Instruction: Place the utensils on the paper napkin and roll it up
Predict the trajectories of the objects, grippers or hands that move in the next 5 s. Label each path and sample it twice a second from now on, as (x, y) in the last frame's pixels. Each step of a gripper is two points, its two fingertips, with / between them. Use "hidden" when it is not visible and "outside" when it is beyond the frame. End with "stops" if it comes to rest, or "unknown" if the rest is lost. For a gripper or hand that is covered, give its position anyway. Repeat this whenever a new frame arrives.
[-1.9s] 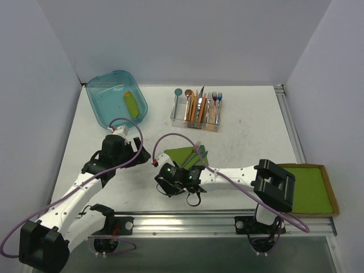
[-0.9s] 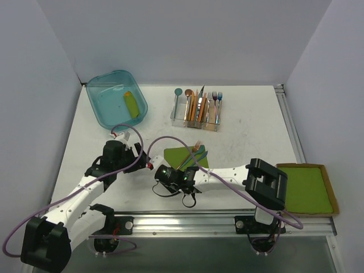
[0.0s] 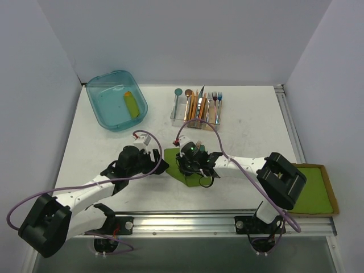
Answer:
robot's left gripper: (157, 164)/(169, 165) (164, 163)/(174, 169) (171, 168)/(179, 174) (176, 165)/(184, 172) (175, 168)/(184, 175) (176, 169)/(185, 176) stops
robot's right gripper: (181, 170)/(181, 170) (182, 167)/(182, 167) (181, 165)/(181, 165) (183, 167)/(183, 167) (183, 167)/(183, 167) (183, 166)/(184, 165) (196, 165)/(204, 165) (209, 177)/(216, 180) (209, 180)/(211, 182) (204, 176)/(204, 176) (191, 165)/(191, 165)

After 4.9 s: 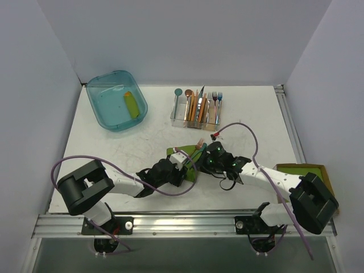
robot's right gripper: (194, 167)/(194, 167) (186, 160)/(186, 160) (181, 159)/(181, 159) (179, 160)/(179, 160) (178, 160)/(178, 160) (178, 160)/(178, 160) (178, 158)/(178, 158) (177, 148)/(183, 150) (184, 154)/(185, 154) (186, 158)/(186, 158) (183, 159)/(183, 159)

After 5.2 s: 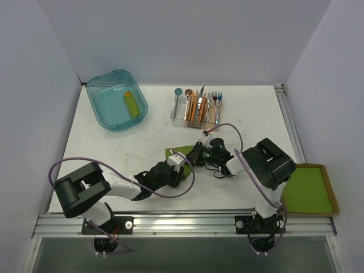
robot's left gripper: (179, 172)/(185, 177) (168, 155)/(178, 161) (160, 145)/(173, 148) (164, 150)/(173, 152) (168, 150)/(170, 151) (169, 149)/(169, 149) (180, 152)/(180, 152) (185, 154)/(185, 154) (184, 153)/(184, 153) (186, 155)/(186, 155) (187, 157)/(187, 157)
robot's right gripper: (182, 160)/(183, 160) (182, 160)/(182, 160) (181, 160)/(181, 160) (181, 160)/(181, 160) (181, 160)/(181, 160) (181, 160)/(181, 160) (181, 160)/(181, 160) (182, 159)/(182, 159) (185, 157)/(185, 157) (190, 156)/(194, 158) (187, 152)/(191, 155)

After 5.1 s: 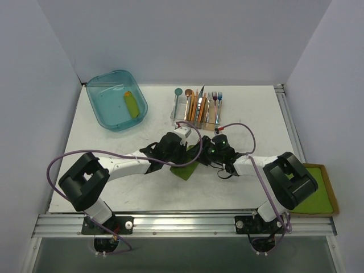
green paper napkin: (187, 162) (187, 162) (188, 162) (188, 163) (189, 163) (191, 163) (191, 163) (192, 163) (194, 164) (197, 166) (197, 166)
copper fork: hidden hidden hidden (191, 154) (192, 154) (193, 154) (194, 155) (195, 155) (197, 156) stops
robot's left gripper: (187, 157)/(187, 157) (188, 157)/(188, 157) (184, 157)/(189, 159) (173, 152)/(189, 160) (171, 159)/(187, 167) (171, 162)/(187, 171) (171, 163)/(187, 171) (171, 163)/(187, 171) (173, 163)/(188, 172) (179, 161)/(193, 171) (187, 165)/(196, 174)
robot's right gripper: (187, 153)/(191, 157) (185, 154)/(188, 156) (186, 154)/(186, 154) (186, 154)/(186, 154) (187, 155)/(187, 155) (189, 155)/(189, 155) (193, 159)/(193, 159) (197, 160)/(197, 160) (200, 164)/(200, 164) stops

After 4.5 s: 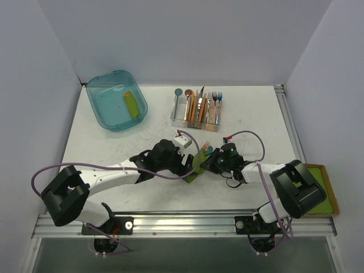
robot's left gripper: (180, 161)/(193, 170) (188, 165)/(196, 173) (196, 169)/(199, 172) (198, 173)/(200, 175) (199, 172)/(201, 174) (186, 157)/(197, 169) (179, 166)/(192, 178) (181, 165)/(194, 176) (181, 166)/(193, 177) (183, 166)/(195, 176) (185, 169)/(196, 179)
robot's right gripper: (201, 166)/(201, 166) (201, 166)/(201, 166) (201, 164)/(203, 165) (202, 165)/(204, 166) (204, 170)/(205, 170) (204, 168)/(204, 168) (203, 165)/(203, 165) (204, 166)/(204, 166) (205, 164)/(205, 164) (209, 170)/(209, 170) (210, 174)/(210, 174)

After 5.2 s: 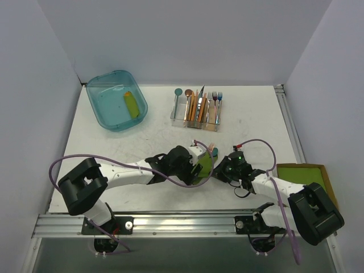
robot's left gripper: (188, 169)/(197, 179) (194, 174)/(196, 176) (195, 179)/(195, 179) (189, 173)/(193, 178) (180, 149)/(195, 159) (182, 139)/(197, 147) (203, 146)/(216, 156) (203, 150)/(216, 160) (208, 150)/(221, 161) (208, 151)/(217, 160) (210, 152)/(217, 160)
robot's right gripper: (210, 174)/(210, 174) (210, 174)/(210, 174) (211, 174)/(211, 174) (211, 174)/(211, 174) (212, 175)/(212, 175) (213, 175)/(213, 175) (213, 176)/(213, 176) (213, 176)/(213, 176) (214, 176)/(214, 176) (214, 177)/(214, 177) (217, 178)/(217, 178)

